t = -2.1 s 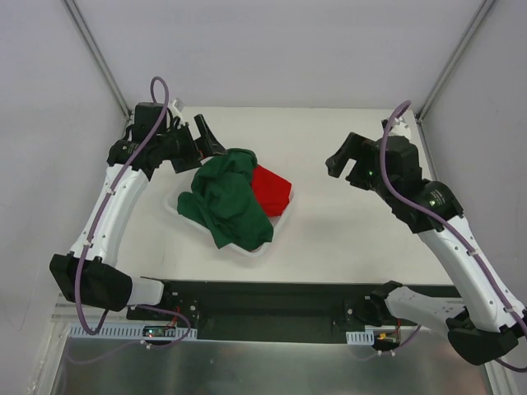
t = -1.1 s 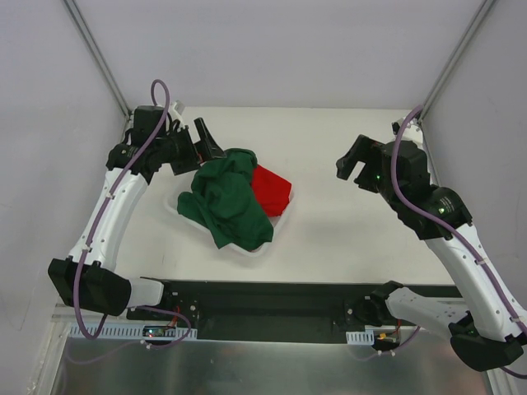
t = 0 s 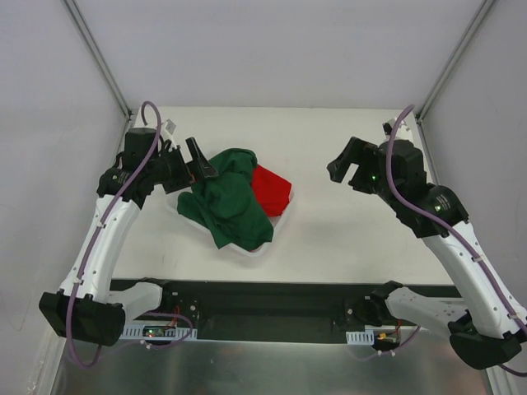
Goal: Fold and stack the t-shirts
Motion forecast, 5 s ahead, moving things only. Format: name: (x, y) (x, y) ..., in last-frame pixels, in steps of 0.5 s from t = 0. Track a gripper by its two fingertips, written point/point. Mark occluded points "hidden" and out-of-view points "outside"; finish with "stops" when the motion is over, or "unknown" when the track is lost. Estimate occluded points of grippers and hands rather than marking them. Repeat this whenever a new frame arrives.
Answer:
white plastic laundry basket: (230, 205) (230, 205) (230, 205) (230, 205) (224, 188) (202, 161) (159, 127) (156, 123) stops
green t-shirt: (226, 200) (226, 200) (226, 200) (226, 200) (222, 184) (200, 158) (156, 123) (154, 119) stops
red t-shirt: (251, 194) (251, 194) (251, 194) (251, 194) (242, 177) (216, 150) (170, 118) (167, 114) stops
robot's left gripper: (192, 182)/(217, 171) (178, 202)/(201, 188) (180, 219)/(192, 207) (182, 225)/(192, 213) (184, 214)/(185, 212) (158, 185)/(158, 182) (125, 153)/(125, 151) (123, 147)/(124, 143) (101, 138)/(113, 114) (136, 163)/(157, 144) (154, 188)/(177, 173)
robot's right gripper: (330, 165)/(359, 174) (334, 176)/(364, 184) (346, 182)/(378, 191) (356, 180)/(389, 189) (356, 179)/(389, 189) (357, 176)/(389, 188) (359, 163)/(392, 174) (358, 158)/(391, 168) (352, 160)/(384, 169) (352, 166)/(384, 174) (349, 168)/(379, 178)

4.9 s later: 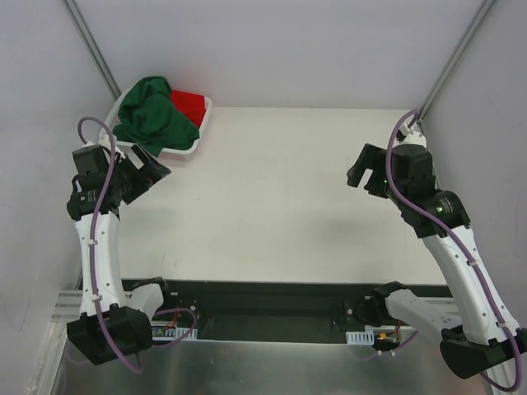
robot's left gripper: (148, 186)/(169, 169) (155, 193)/(178, 176) (152, 197)/(175, 179) (171, 198)/(194, 180) (196, 218)/(219, 203) (199, 219)/(224, 206) (176, 173)/(199, 156) (172, 168)/(195, 151) (163, 165)/(185, 147) (159, 165)/(180, 148) (155, 168)/(176, 149)
robot's right gripper: (350, 171)/(380, 180) (346, 163)/(375, 173) (348, 167)/(377, 178) (346, 178)/(374, 189) (340, 186)/(367, 197) (341, 183)/(368, 193) (341, 182)/(369, 192) (342, 182)/(370, 192) (343, 175)/(371, 184) (343, 168)/(372, 178) (340, 163)/(368, 173)

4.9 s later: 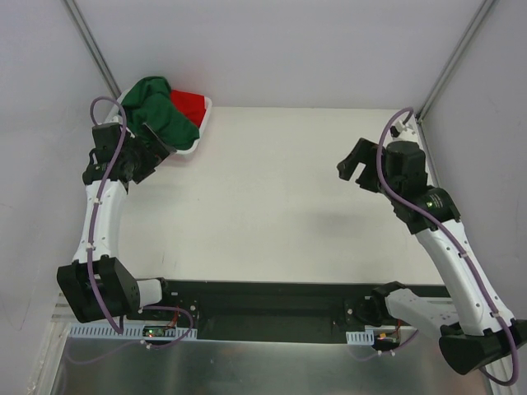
green t-shirt: (153, 118) (153, 118) (153, 118) (153, 118) (153, 118) (153, 118) (153, 118) (153, 118) (155, 118) (151, 114) (143, 76)
robot's left gripper: (154, 168)/(175, 149) (155, 171)/(176, 153) (150, 169)/(169, 149) (148, 170)/(166, 148) (151, 182)/(168, 161) (139, 158)/(160, 141) (134, 119)/(150, 105) (135, 114)/(149, 103) (148, 116)/(151, 113) (138, 99)/(139, 98) (120, 26)/(121, 25)
robot's right gripper: (340, 165)/(368, 174) (342, 157)/(370, 167) (341, 160)/(368, 170) (340, 163)/(366, 173) (342, 164)/(369, 174) (351, 165)/(379, 175) (344, 159)/(373, 168) (343, 154)/(373, 162) (347, 147)/(378, 155) (348, 147)/(379, 155) (350, 157)/(380, 166)

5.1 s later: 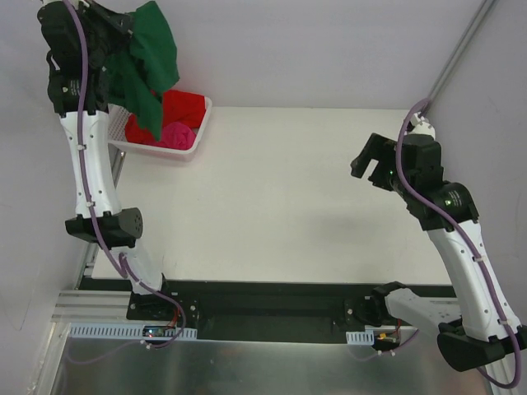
green t-shirt: (141, 67) (298, 168) (309, 195) (283, 184) (262, 174) (262, 174) (262, 174) (262, 174) (233, 159) (236, 163) (260, 187)
robot's left gripper: (132, 17)/(133, 16) (291, 126)/(291, 126) (272, 169)/(273, 169) (268, 147)/(268, 147) (256, 163)/(283, 165) (196, 187)/(221, 178) (212, 213)/(227, 202) (226, 199)/(227, 198) (193, 118)/(194, 118) (297, 114)/(298, 114) (292, 186)/(317, 187)
robot's right gripper: (354, 162)/(385, 173) (392, 181)/(424, 197) (382, 198)/(414, 212) (348, 190)/(377, 200) (344, 190)/(372, 199) (302, 188)/(330, 191) (250, 163)/(277, 166) (265, 156)/(292, 160) (311, 157)/(339, 165) (363, 157)/(392, 173) (359, 181)/(388, 195)

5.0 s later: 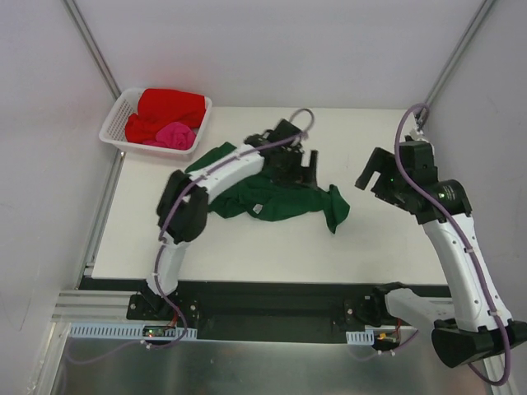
green t-shirt: (260, 188) (260, 188) (260, 188) (258, 191) (254, 210) (252, 236) (255, 236) (256, 235) (257, 235) (257, 235) (263, 235)
robot's left gripper: (292, 186)/(317, 187) (203, 186)/(222, 177) (207, 196)/(223, 188) (210, 200)/(215, 197) (204, 217)/(205, 216) (180, 210)/(205, 199) (202, 241)/(217, 230) (212, 236)/(218, 231) (214, 226)/(217, 224) (214, 231)/(217, 228) (213, 221)/(214, 221)
robot's right gripper: (358, 181)/(388, 195) (271, 190)/(300, 197) (263, 191)/(280, 199) (274, 202)/(274, 202) (311, 210)/(311, 210) (338, 240)/(338, 240) (334, 229)/(334, 229) (336, 230)/(336, 230) (339, 233)/(339, 233) (339, 233)/(339, 233) (341, 243)/(344, 243)

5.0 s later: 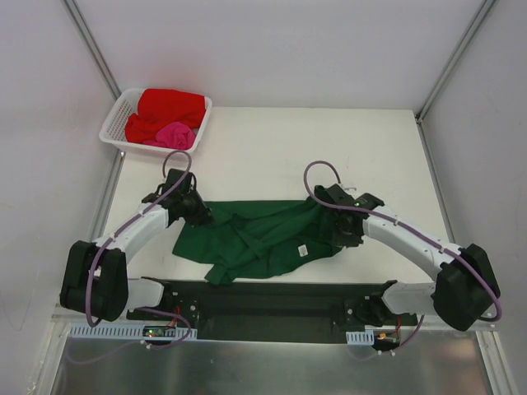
green t-shirt: (263, 235) (265, 234) (265, 234) (265, 234) (265, 234) (264, 231) (283, 167) (298, 105) (297, 121) (282, 177) (282, 174)
robot's left gripper: (213, 218)/(213, 217) (211, 209)/(211, 209) (210, 208)/(210, 208) (209, 204)/(210, 203) (210, 202)/(210, 202) (206, 193)/(206, 193) (204, 105)/(205, 105) (185, 48)/(185, 47) (159, 49)/(160, 48) (87, 100)/(88, 100) (139, 71)/(139, 70)
robot's right gripper: (341, 244)/(347, 245) (348, 182)/(371, 192) (357, 209)/(372, 219) (358, 206)/(371, 212) (356, 210)/(366, 215) (360, 202)/(360, 202) (391, 93)/(391, 93) (425, 39)/(425, 39) (447, 56)/(447, 56) (476, 96)/(477, 96) (449, 30)/(449, 30)

